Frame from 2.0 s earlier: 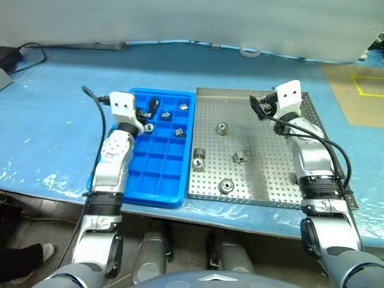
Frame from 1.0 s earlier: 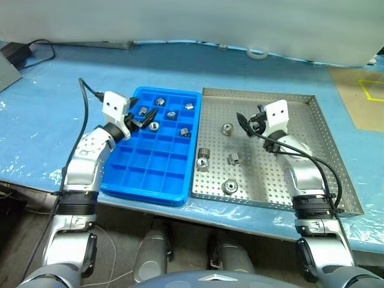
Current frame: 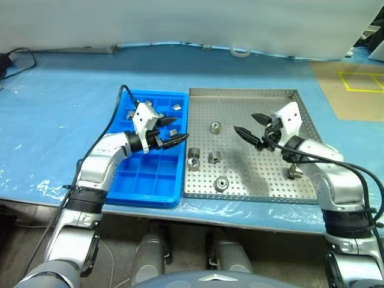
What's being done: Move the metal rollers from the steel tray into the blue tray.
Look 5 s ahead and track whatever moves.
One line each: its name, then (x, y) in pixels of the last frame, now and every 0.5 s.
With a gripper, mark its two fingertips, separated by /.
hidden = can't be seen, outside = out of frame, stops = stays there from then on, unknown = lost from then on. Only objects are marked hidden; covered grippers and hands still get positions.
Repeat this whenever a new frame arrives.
metal roller: (215, 127) (214, 127) (213, 126) (211, 125) (209, 125) (206, 125) (210, 119) (178, 124) (146, 128) (134, 123) (140, 133)
metal roller: (215, 157) (212, 157) (209, 157) (206, 157) (203, 156) (200, 156) (197, 156) (209, 158) (221, 159) (226, 160) (226, 160)
metal roller: (194, 153) (193, 153) (192, 153) (191, 152) (191, 152) (188, 152) (186, 152) (198, 153) (209, 153) (214, 153) (214, 153)
metal roller: (193, 163) (192, 163) (191, 163) (191, 163) (190, 163) (187, 163) (184, 163) (195, 163) (207, 163) (211, 163) (211, 163)
left gripper: (178, 118)/(189, 134) (190, 116)/(201, 132) (203, 113)/(212, 130) (212, 113)/(220, 129) (211, 120)/(218, 133) (208, 121)/(210, 130) (209, 115)/(215, 124) (176, 120)/(184, 128) (143, 125)/(152, 133) (130, 121)/(141, 128) (135, 127)/(146, 130)
right gripper: (234, 127)/(251, 115) (236, 128)/(255, 117) (239, 130)/(258, 119) (245, 131)/(266, 121) (251, 136)/(274, 125) (251, 137)/(274, 128) (233, 132)/(253, 121) (210, 132)/(224, 117) (187, 132)/(196, 114) (179, 136)/(185, 116) (181, 137)/(188, 116)

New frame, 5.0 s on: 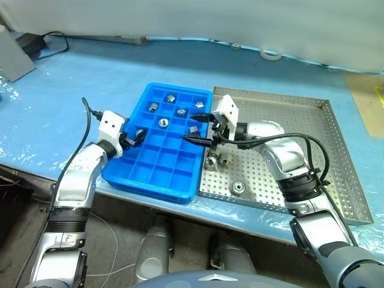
metal roller: (140, 133) (142, 133) (124, 140) (115, 143) (114, 145) (113, 146) (115, 144) (120, 141) stops
metal roller: (226, 160) (225, 158) (210, 155) (204, 154) (202, 154) (200, 154) (205, 120) (216, 109) (219, 117) (217, 117) (216, 119)
metal roller: (214, 153) (214, 152) (199, 152) (192, 152) (190, 153) (188, 153) (195, 118) (204, 112) (206, 119) (204, 120) (205, 123)
metal roller: (211, 163) (211, 163) (196, 162) (190, 162) (188, 162) (188, 162) (201, 118) (212, 108) (215, 116) (213, 117) (213, 119)
left gripper: (135, 127)/(146, 130) (169, 89)/(182, 106) (203, 127)/(203, 146) (214, 147)/(208, 167) (211, 153)/(206, 170) (210, 156)/(208, 165) (214, 98)/(218, 105) (222, 90)/(224, 91) (224, 99)/(227, 100) (222, 100)/(225, 101) (222, 102)/(224, 103)
right gripper: (181, 137)/(188, 116) (196, 127)/(208, 109) (231, 126)/(249, 112) (245, 132)/(266, 120) (243, 136)/(265, 124) (241, 134)/(263, 124) (244, 132)/(265, 121) (209, 126)/(226, 113) (205, 118)/(222, 104) (203, 117)/(220, 102) (203, 117)/(220, 100)

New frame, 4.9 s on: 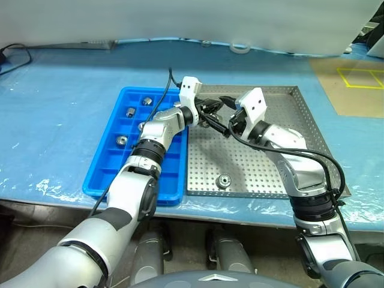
metal roller: (215, 119) (218, 121) (220, 120) (220, 123) (219, 122) (217, 131) (240, 129) (229, 117) (244, 103) (241, 94) (239, 85)
metal roller: (205, 122) (205, 123) (206, 122) (206, 124) (206, 124) (208, 136) (232, 135) (221, 124) (233, 109) (230, 100) (228, 90)
metal roller: (212, 118) (214, 121) (215, 120) (215, 122) (215, 122) (216, 134) (243, 135) (232, 121) (246, 107) (244, 98) (243, 89)
left gripper: (221, 102)/(224, 103) (223, 103)/(226, 104) (226, 101)/(228, 103) (226, 104)/(228, 105) (226, 104)/(228, 106) (225, 116)/(227, 118) (221, 104)/(224, 105) (225, 107)/(229, 108) (221, 94)/(225, 90) (217, 96)/(222, 88) (217, 102)/(223, 88)
right gripper: (201, 114)/(219, 97) (210, 128)/(224, 110) (206, 132)/(222, 116) (207, 126)/(221, 112) (209, 127)/(219, 116) (213, 140)/(220, 127) (238, 141)/(246, 129) (227, 126)/(236, 116) (239, 112)/(251, 103) (235, 102)/(248, 94) (233, 92)/(247, 85)

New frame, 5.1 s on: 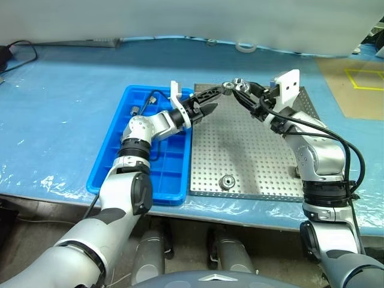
metal roller: (238, 83) (232, 83) (230, 85) (224, 81) (212, 68) (200, 54) (208, 67) (215, 75) (225, 83) (227, 90) (233, 89)
metal roller: (227, 88) (222, 89) (221, 91) (215, 86) (203, 73) (190, 60) (198, 74) (205, 80) (214, 88) (216, 95) (221, 93)
metal roller: (242, 88) (237, 88) (235, 89) (236, 97) (239, 114) (243, 131) (247, 134) (252, 141) (249, 141) stops
left gripper: (218, 104)/(223, 88) (218, 100)/(223, 84) (220, 95)/(224, 81) (215, 88)/(218, 77) (202, 75)/(204, 63) (189, 61)/(190, 50) (197, 74)/(198, 63) (204, 81)/(206, 70) (213, 89)/(216, 79) (215, 96)/(219, 86) (220, 95)/(225, 85)
right gripper: (232, 91)/(247, 83) (226, 91)/(241, 83) (225, 93)/(239, 85) (226, 101)/(240, 92) (231, 118)/(243, 109) (235, 134)/(246, 126) (236, 138)/(249, 128) (240, 136)/(257, 124) (243, 109)/(263, 95) (225, 111)/(241, 90) (217, 103)/(232, 78)

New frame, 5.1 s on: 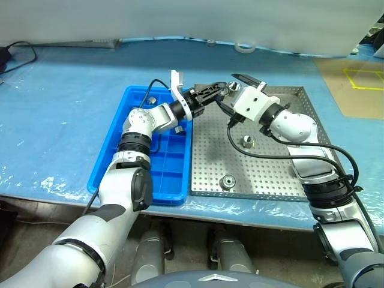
metal roller: (234, 88) (233, 88) (232, 87) (232, 86) (234, 91) (236, 94) hidden hidden hidden hidden (268, 143)
metal roller: (223, 92) (221, 91) (221, 91) (220, 90) (223, 95) (224, 99) (223, 102) (225, 106) (225, 115) (226, 124) (224, 123)
left gripper: (221, 94)/(226, 84) (220, 93)/(225, 83) (219, 92)/(224, 82) (218, 91)/(223, 81) (222, 97)/(227, 87) (223, 100)/(228, 91) (223, 103)/(228, 94) (225, 106)/(229, 98) (226, 115)/(231, 109) (228, 124)/(233, 118) (226, 123)/(230, 118)
right gripper: (216, 101)/(232, 74) (216, 100)/(232, 74) (217, 99)/(233, 73) (217, 98)/(235, 73) (224, 100)/(234, 78) (231, 101)/(235, 85) (243, 104)/(252, 94) (257, 110)/(267, 102) (285, 120)/(294, 114) (274, 128)/(284, 121) (277, 113)/(295, 104)

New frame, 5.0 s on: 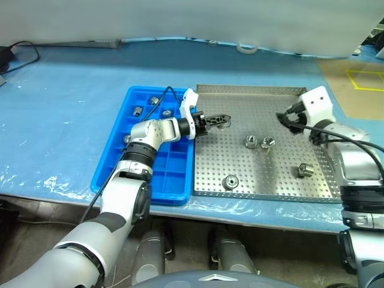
metal roller: (128, 139) hidden hidden (140, 134) (138, 134) (137, 134) hidden hidden hidden hidden hidden
metal roller: (268, 143) (265, 143) (266, 143) hidden hidden hidden hidden (257, 142) (259, 143) (259, 143) (262, 146)
metal roller: (224, 123) (181, 124) (140, 135) (125, 156) (122, 164) (119, 164) hidden hidden hidden hidden hidden
metal roller: (251, 142) (253, 142) (257, 145) (260, 148) (258, 148) (256, 148) (252, 146) (245, 142) (247, 143) (247, 143) (250, 145)
left gripper: (226, 123)/(230, 118) (183, 120)/(189, 121) (141, 128)/(149, 135) (127, 150)/(135, 158) (124, 158)/(132, 166) (120, 153)/(131, 162) (150, 136)/(163, 148) (200, 116)/(211, 127) (203, 118)/(214, 128) stops
right gripper: (277, 113)/(295, 104) (234, 98)/(250, 86) (191, 97)/(204, 84) (178, 106)/(190, 92) (179, 110)/(190, 95) (181, 112)/(191, 97) (207, 116)/(220, 103) (249, 121)/(267, 112) (271, 128)/(286, 118) (259, 138)/(270, 125) (254, 146)/(262, 133)

